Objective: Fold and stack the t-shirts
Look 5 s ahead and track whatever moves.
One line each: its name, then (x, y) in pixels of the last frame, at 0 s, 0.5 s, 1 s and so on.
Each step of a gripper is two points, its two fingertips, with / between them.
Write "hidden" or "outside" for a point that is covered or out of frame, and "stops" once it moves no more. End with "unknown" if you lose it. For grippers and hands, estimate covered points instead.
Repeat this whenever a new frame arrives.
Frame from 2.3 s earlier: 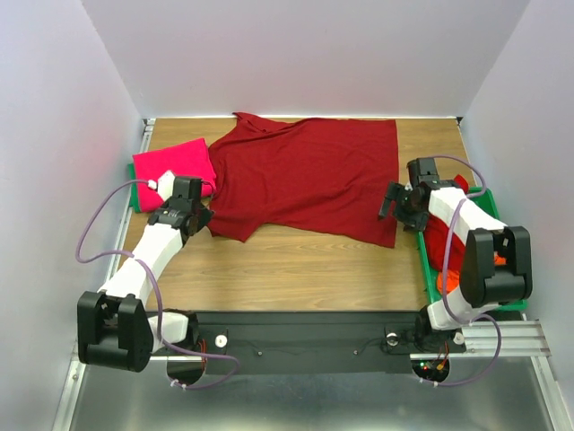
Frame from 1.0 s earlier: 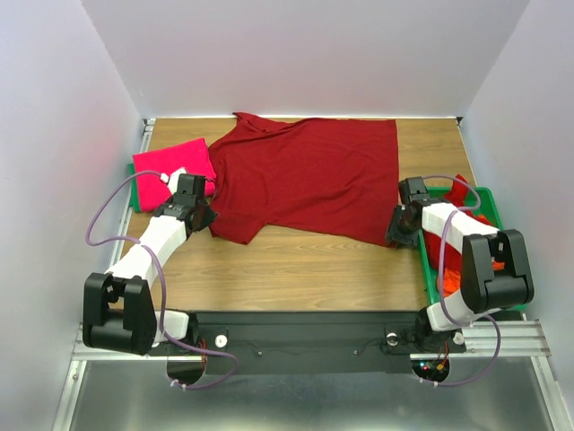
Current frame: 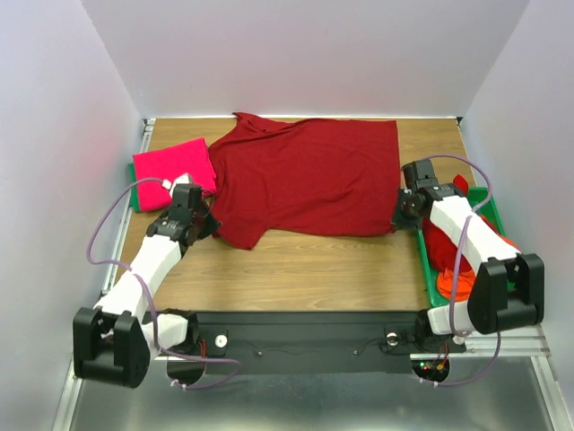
dark red t-shirt: (304, 178) (310, 190) (315, 196) (314, 184) (313, 176) (313, 174) (313, 173) (313, 172) (313, 172) (313, 176) (313, 192)
robot's left gripper: (216, 225)/(216, 225) (235, 242)/(235, 241) (237, 240)/(237, 240) (237, 185)/(237, 185) (243, 157)/(243, 157) (240, 144)/(240, 144) (243, 145)/(244, 145) (233, 131)/(254, 120) (251, 174)/(273, 167) (250, 195)/(272, 189) (245, 218)/(267, 212)
robot's right gripper: (395, 227)/(395, 227) (407, 244)/(407, 244) (403, 248)/(403, 248) (397, 213)/(397, 213) (401, 197)/(401, 197) (406, 190)/(406, 190) (405, 187)/(406, 187) (393, 158)/(414, 165) (349, 180)/(369, 185) (351, 200)/(370, 205) (355, 224)/(375, 228)

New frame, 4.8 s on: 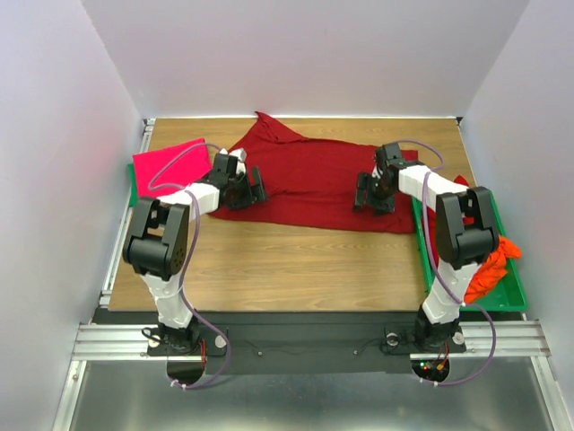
dark red t-shirt: (313, 181) (314, 209) (312, 215) stops
robot's left gripper: (247, 205)/(269, 199) (241, 237)/(264, 230) (237, 253)/(259, 242) (237, 237)/(251, 232) (243, 241)/(256, 237) (252, 237)/(259, 235) (257, 234)/(257, 234) (270, 207)/(270, 207) (274, 196)/(274, 196) (280, 198)/(280, 198) (278, 194)/(294, 199)
robot's right gripper: (353, 211)/(373, 215) (357, 241)/(377, 247) (359, 253)/(379, 261) (357, 234)/(377, 241) stops

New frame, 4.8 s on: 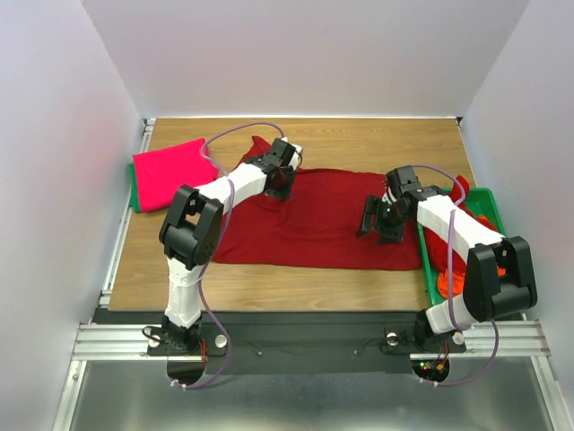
dark red t-shirt: (313, 215) (313, 215) (313, 215) (313, 217) (311, 231) (308, 243) (306, 253) stops
robot's left gripper: (285, 198)/(286, 198) (271, 187)/(297, 193) (263, 211)/(290, 211) (266, 226)/(292, 223) (262, 245)/(286, 239) (265, 267)/(289, 261) (256, 219)/(284, 209) (250, 196)/(276, 188) (255, 209)/(277, 202) (242, 184)/(262, 176) (238, 176)/(255, 169)
robot's right gripper: (355, 236)/(375, 243) (355, 233)/(376, 239) (355, 221)/(376, 224) (357, 226)/(379, 229) (355, 238)/(376, 240) (359, 257)/(381, 261) (355, 241)/(377, 246) (347, 219)/(369, 223) stops

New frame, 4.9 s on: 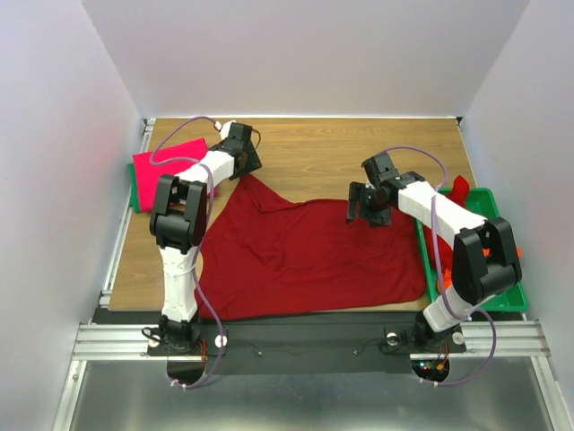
robot's left gripper: (239, 174)/(256, 167) (230, 174)/(246, 167) (237, 174)/(242, 172) (240, 171)/(240, 171) (229, 166)/(229, 166) (223, 168)/(223, 168) (222, 168)/(222, 168) (222, 169)/(222, 169) (224, 170)/(224, 170) (221, 169)/(221, 169) (218, 193)/(218, 193)
robot's right gripper: (347, 222)/(369, 226) (347, 224)/(369, 228) (346, 228)/(369, 232) (354, 219)/(377, 222) (374, 200)/(397, 205) (371, 183)/(393, 188) (387, 181)/(408, 186) (388, 184)/(402, 188) (396, 188)/(396, 188) (401, 182)/(401, 182) (404, 195)/(404, 195)

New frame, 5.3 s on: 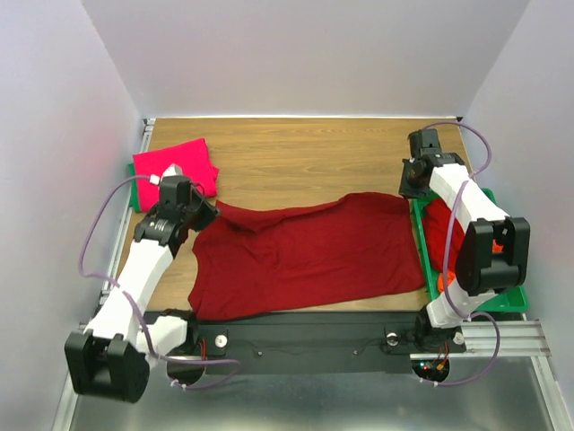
dark red t-shirt: (306, 255) (305, 262) (305, 268) (305, 268) (305, 268) (305, 268) (304, 259) (302, 236) (300, 220) stops
robot's left gripper: (218, 212)/(218, 212) (223, 239)/(223, 239) (215, 254)/(215, 254) (215, 261)/(219, 257) (219, 248)/(236, 232) (239, 245)/(258, 230) (239, 245)/(258, 232) (231, 206)/(253, 196) (249, 176)/(272, 177) (254, 209)/(266, 213) (263, 224)/(276, 229)
robot's right gripper: (408, 196)/(408, 196) (412, 219)/(412, 219) (414, 223)/(414, 223) (417, 228)/(418, 228) (405, 216)/(426, 219) (373, 229)/(391, 232) (369, 225)/(387, 228) (362, 185)/(379, 188) (353, 162)/(370, 166) (362, 195)/(380, 202) (364, 197)/(381, 205)

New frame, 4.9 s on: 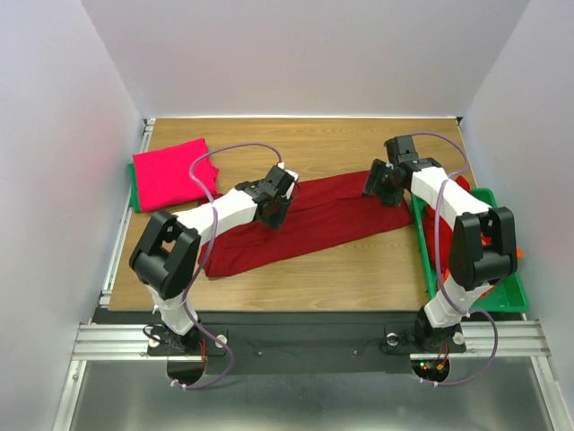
robot's left gripper: (265, 220)/(278, 225) (267, 228)/(270, 229) (256, 221)/(257, 221) (243, 210)/(258, 210) (237, 197)/(255, 198) (257, 218)/(273, 221) (263, 222)/(278, 226) (253, 226)/(269, 230) (247, 223)/(261, 226) (249, 221)/(256, 223) (248, 221)/(256, 222)
robot's right gripper: (363, 196)/(380, 204) (364, 206)/(381, 214) (342, 205)/(360, 211) (335, 209)/(353, 214) (334, 212)/(352, 217) (333, 215)/(351, 220) (334, 216)/(352, 221) (335, 221)/(353, 226) stops

